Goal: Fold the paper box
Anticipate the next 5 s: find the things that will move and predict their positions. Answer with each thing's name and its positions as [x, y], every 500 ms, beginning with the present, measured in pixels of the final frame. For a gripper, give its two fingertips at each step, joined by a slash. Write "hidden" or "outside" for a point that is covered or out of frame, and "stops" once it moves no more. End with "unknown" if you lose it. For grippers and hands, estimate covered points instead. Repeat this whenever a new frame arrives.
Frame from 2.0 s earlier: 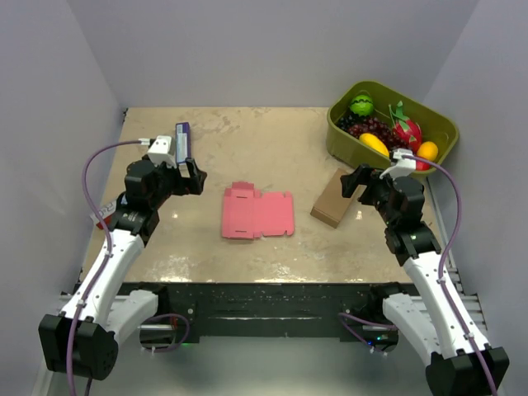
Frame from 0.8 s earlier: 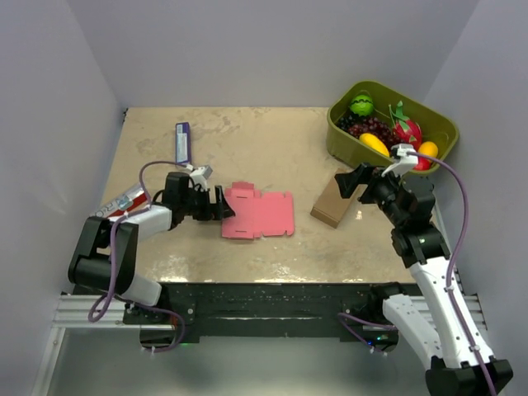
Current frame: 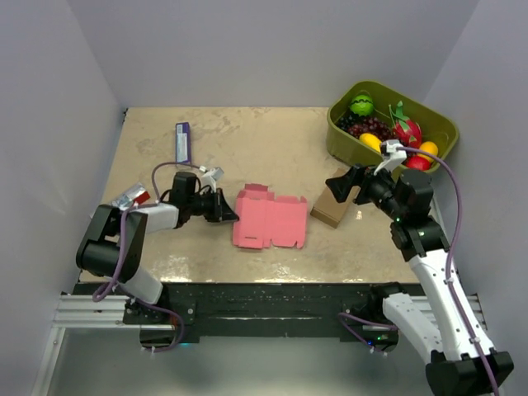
pink paper box: [270, 219] [271, 214] [275, 223] [274, 227] [273, 231] [276, 218] [273, 204] [272, 205] [271, 207] [270, 212] [268, 222]
robot's left gripper: [238, 217]/[238, 217] [241, 207]/[241, 207] [243, 212]/[243, 212] [245, 213]/[245, 213] [239, 206]/[245, 215] [214, 178]/[233, 194] [219, 194]/[236, 203] [224, 190]/[238, 198] [231, 189]/[238, 193] [236, 193]/[236, 193] [239, 201]/[239, 201]
robot's right gripper: [328, 180]/[351, 176] [279, 194]/[298, 177] [264, 191]/[281, 174] [268, 191]/[277, 180] [273, 196]/[273, 196] [293, 192]/[293, 192] [301, 180]/[301, 180] [300, 181]/[300, 181] [299, 183]/[299, 183] [296, 189]/[302, 185] [288, 191]/[311, 178]

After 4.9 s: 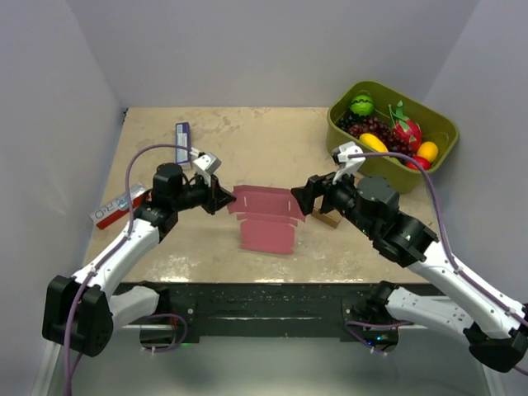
pink paper box: [266, 218] [272, 236] [273, 240] [273, 240] [271, 241] [270, 243] [268, 245] stops
robot's left gripper: [235, 198]/[235, 198] [242, 212]/[242, 212] [245, 214]/[245, 214] [234, 198]/[246, 211] [226, 220]/[239, 227] [237, 222]/[248, 229] [243, 226]/[253, 232] [253, 221]/[261, 227] [260, 227]/[267, 233] [263, 229]/[271, 236] [260, 237]/[267, 243]
robot's right gripper: [292, 189]/[317, 178] [271, 208]/[288, 192] [266, 216]/[276, 204] [270, 213]/[271, 213] [280, 210]/[281, 210] [282, 215]/[283, 214] stops

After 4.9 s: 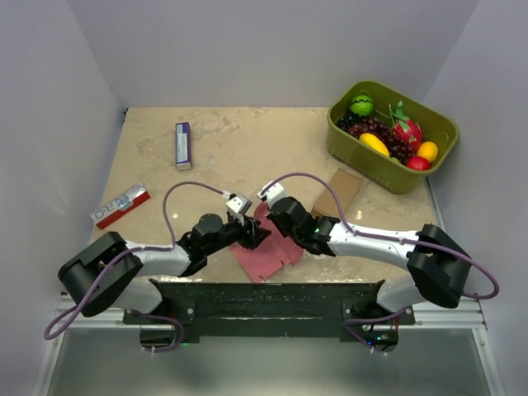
pink paper box: [266, 245] [268, 250] [268, 254] [263, 258] [263, 258] [267, 264] [269, 268] [270, 269] [271, 270] [273, 269] [278, 263]
robot's left gripper: [260, 222]/[270, 231] [263, 248]/[267, 251] [265, 248]/[268, 251] [251, 239]/[264, 250] [235, 222]/[251, 237] [233, 215]/[252, 234] [242, 219]/[254, 233] [238, 217]/[253, 237] [242, 221]/[255, 241] [248, 229]/[252, 236] [252, 235]/[252, 235]
robot's right gripper: [281, 216]/[281, 216] [278, 218]/[278, 217] [270, 225]/[270, 225] [267, 227]/[267, 227] [265, 224]/[265, 224] [265, 235]/[265, 234] [266, 238]/[266, 237] [266, 237]/[266, 236] [265, 240]/[266, 240] [266, 240]/[266, 240] [268, 237]/[270, 232]

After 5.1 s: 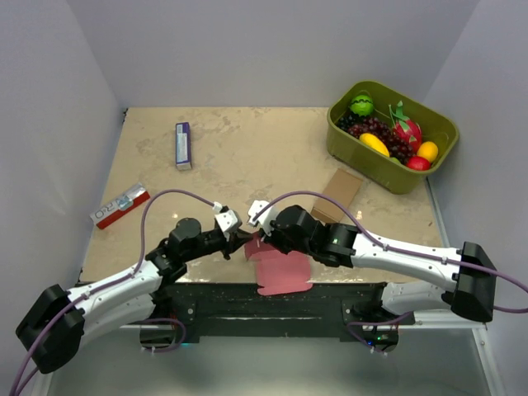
pink paper box: [280, 262] [277, 256] [277, 256] [277, 258] [280, 260] [289, 261] [294, 256] [294, 253] stops
robot's left gripper: [252, 236]/[252, 236] [249, 232]/[249, 232] [248, 232]/[248, 232] [250, 235]/[250, 235] [253, 239]/[253, 239] [258, 241]/[258, 241] [259, 242]/[261, 246] [256, 231]/[267, 251] [254, 231]/[267, 249] [255, 228]/[268, 244] [260, 235]/[271, 251]
robot's right gripper: [267, 237]/[271, 231] [269, 223]/[291, 212] [264, 226]/[281, 233] [277, 218]/[289, 230] [279, 218]/[289, 230] [281, 224]/[287, 232] [285, 229]/[286, 231] [287, 230]/[287, 230] stops

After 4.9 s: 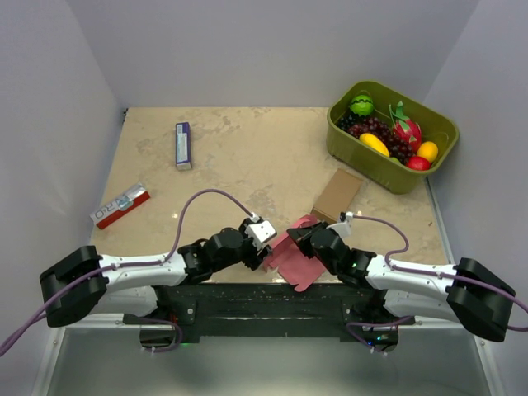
robot's left gripper: [260, 235]/[271, 251] [263, 234]/[274, 250] [262, 230]/[276, 250] [243, 222]/[264, 236] [242, 240]/[260, 250] [256, 248]/[270, 260] [252, 243]/[268, 257] [259, 231]/[273, 250] [264, 230]/[276, 250] [271, 232]/[280, 253] [275, 235]/[281, 251]

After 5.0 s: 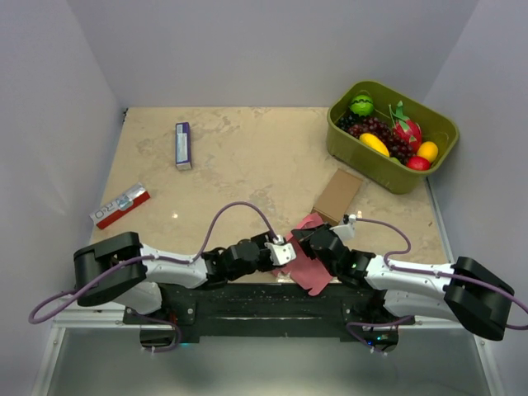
pink paper box: [306, 256] [306, 256] [304, 255] [304, 256] [304, 256] [304, 256] [295, 249] [291, 246] [291, 246] [292, 246] [296, 245]
robot's left gripper: [275, 236]/[281, 251] [278, 238]/[282, 247] [280, 240]/[281, 242] [278, 232]/[286, 249] [268, 222]/[286, 247] [238, 235]/[261, 249] [234, 237]/[257, 249] [236, 244]/[256, 258] [249, 247]/[265, 263] [264, 245]/[274, 258] [271, 248]/[279, 261]
robot's right gripper: [293, 232]/[293, 232] [293, 231]/[293, 231] [293, 231]/[293, 231] [293, 231]/[293, 232] [294, 232]/[294, 232] [294, 232]/[294, 232] [286, 226]/[286, 227] [282, 223]/[282, 224] stops

